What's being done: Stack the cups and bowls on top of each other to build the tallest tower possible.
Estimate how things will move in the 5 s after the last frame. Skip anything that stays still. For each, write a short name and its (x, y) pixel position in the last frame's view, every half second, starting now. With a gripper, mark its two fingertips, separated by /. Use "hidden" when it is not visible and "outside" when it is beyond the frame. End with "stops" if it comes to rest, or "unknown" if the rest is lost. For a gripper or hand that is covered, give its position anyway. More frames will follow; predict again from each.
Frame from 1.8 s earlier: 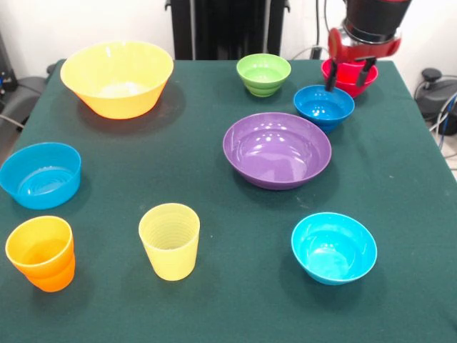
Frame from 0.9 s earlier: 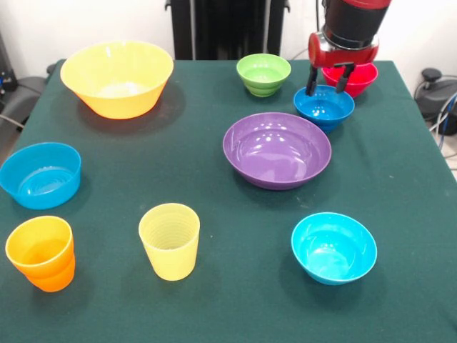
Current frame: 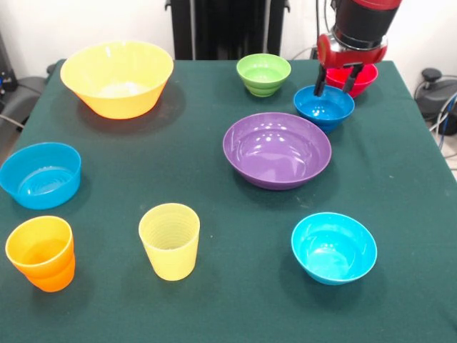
wide purple bowl: (277, 151) (277, 151) (277, 151) (277, 151) (277, 151) (277, 151) (277, 151) (277, 151) (275, 152) (266, 156) (263, 157)
gripper: (346, 92)/(325, 95) (345, 94)/(324, 97) (349, 114)/(328, 117) (352, 130)/(331, 133) (355, 135)/(334, 139) (355, 137)/(334, 140) (358, 143)/(337, 147) (358, 147)/(337, 151) (355, 146)/(334, 150) (349, 165)/(327, 170) (349, 174)/(326, 179)

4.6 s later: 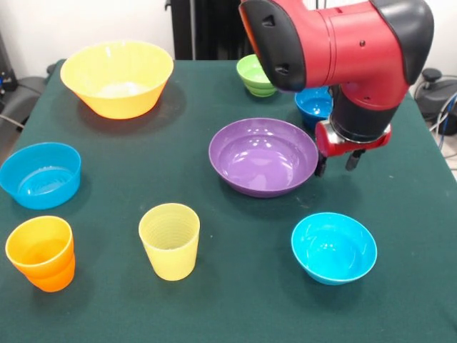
gripper: (349, 168)/(326, 173) (349, 171)/(326, 176) (351, 127)/(327, 132) (363, 106)/(337, 110) (369, 115)/(344, 121) (361, 128)/(337, 135) (347, 133)/(323, 140) (346, 125)/(323, 132) (356, 155)/(334, 163) (358, 170)/(336, 177) (358, 153)/(337, 161)

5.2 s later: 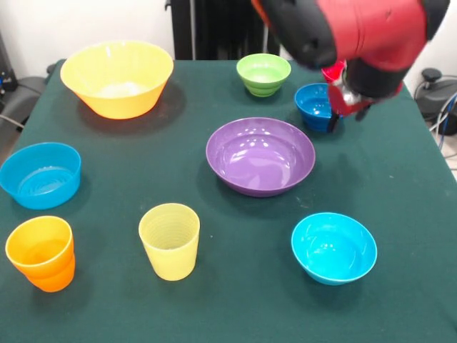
wide purple bowl: (260, 156) (260, 156) (260, 156) (260, 156) (259, 156) (257, 156) (257, 156) (257, 156) (256, 155) (250, 154) (249, 154)
gripper: (359, 127)/(338, 136) (360, 98)/(339, 106) (349, 100)/(326, 108) (345, 102)/(322, 109) (346, 105)/(324, 113) (347, 176)/(325, 184) (348, 190)/(325, 197) (348, 187)/(325, 194) (341, 164)/(319, 173) (338, 146)/(316, 154) (341, 130)/(319, 139)

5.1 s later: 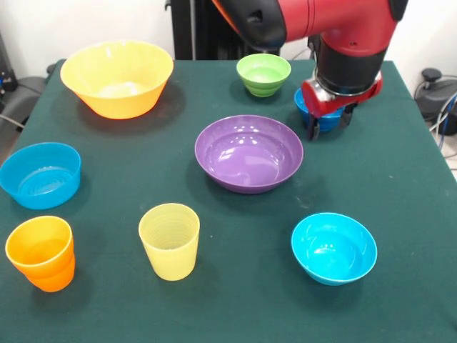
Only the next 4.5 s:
wide purple bowl: (248, 154) (248, 154) (248, 154) (248, 154) (248, 154) (247, 153) (247, 153) (246, 152) (241, 149) (239, 149)
gripper: (342, 129)/(319, 138) (347, 121)/(323, 130) (338, 121)/(313, 129) (328, 122)/(303, 130) (327, 143)/(303, 151) (333, 186)/(311, 195) (333, 188)/(311, 197) (330, 179)/(308, 188) (326, 140)/(303, 148) (317, 112)/(292, 120)

